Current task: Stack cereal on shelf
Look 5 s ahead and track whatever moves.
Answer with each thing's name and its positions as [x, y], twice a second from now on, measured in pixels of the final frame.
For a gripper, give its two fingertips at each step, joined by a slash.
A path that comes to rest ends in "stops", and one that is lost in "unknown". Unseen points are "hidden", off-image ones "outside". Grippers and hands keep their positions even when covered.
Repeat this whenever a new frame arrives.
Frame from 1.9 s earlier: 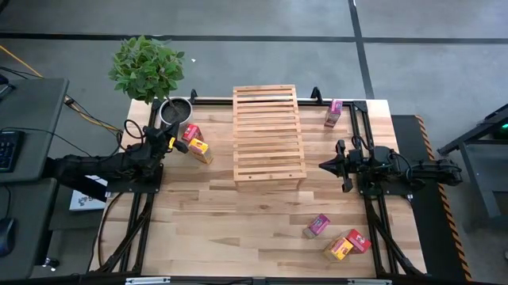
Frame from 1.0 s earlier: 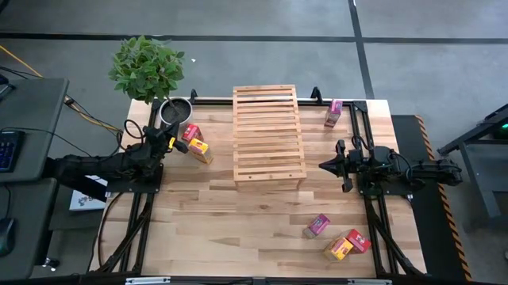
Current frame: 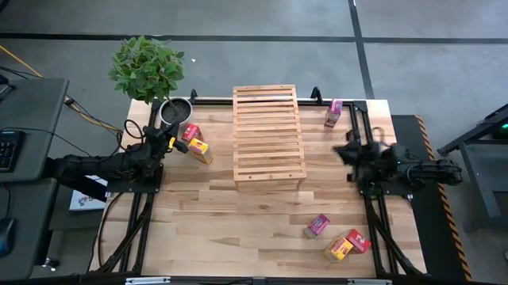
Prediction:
purple cereal box: [333, 113] [333, 113] [333, 113] [333, 113] [333, 113] [333, 113] [333, 114] [329, 116] [325, 119] [321, 122] [319, 125]
robot's right gripper: [335, 145]/[335, 145] [339, 107]/[345, 105] [333, 103]/[350, 106] [331, 105]/[348, 108] [328, 104]/[343, 108] [324, 109]/[340, 109] [345, 118]/[351, 118] [350, 120]/[350, 120] [340, 125]/[340, 125] [331, 123]/[331, 123] [328, 113]/[328, 113]

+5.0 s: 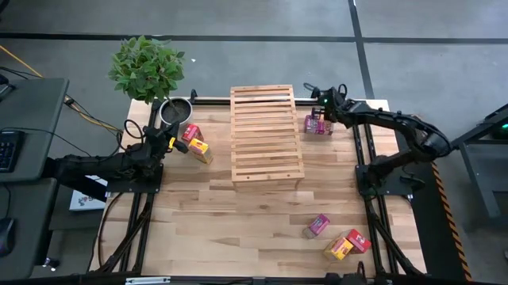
robot's right gripper: [328, 113]/[328, 113] [331, 113]/[331, 113] [331, 114]/[331, 114] [333, 123]/[333, 123] [339, 134]/[339, 134] [335, 143]/[335, 143] [333, 145]/[333, 145] [329, 138]/[329, 138] [325, 136]/[325, 136] [329, 129]/[329, 129] [327, 130]/[327, 130]

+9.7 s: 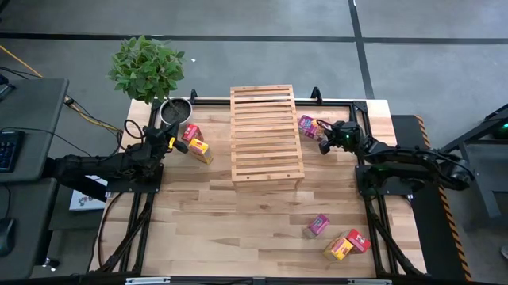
purple cereal box: [312, 128] [317, 127] [323, 127] [325, 128] [325, 128] [325, 128] [325, 128] [325, 128] [325, 128] hidden hidden
robot's right gripper: [324, 131]/[324, 131] [326, 133]/[326, 133] [329, 137]/[329, 137] [331, 141]/[331, 141] [327, 144]/[327, 144] [334, 120]/[334, 120] [318, 118]/[331, 118] [324, 117]/[337, 123] [325, 119]/[337, 126] [324, 120]/[335, 128] [331, 121]/[337, 125]

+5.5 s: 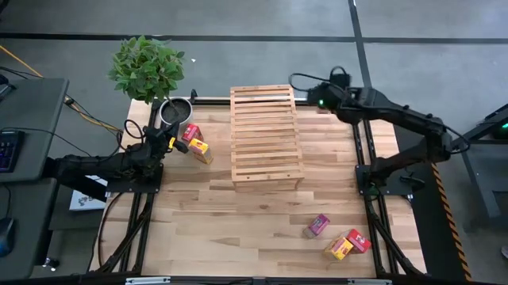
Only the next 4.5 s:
purple cereal box: [325, 99] [313, 97] [301, 94] [288, 92] stops
robot's right gripper: [322, 90]/[329, 90] [288, 85]/[295, 84] [287, 83]/[294, 83] [284, 83]/[291, 83] [282, 83]/[293, 82] [287, 76]/[299, 74] [318, 101]/[330, 95] [315, 166]/[320, 158] [308, 204]/[305, 190] [320, 222]/[315, 209]

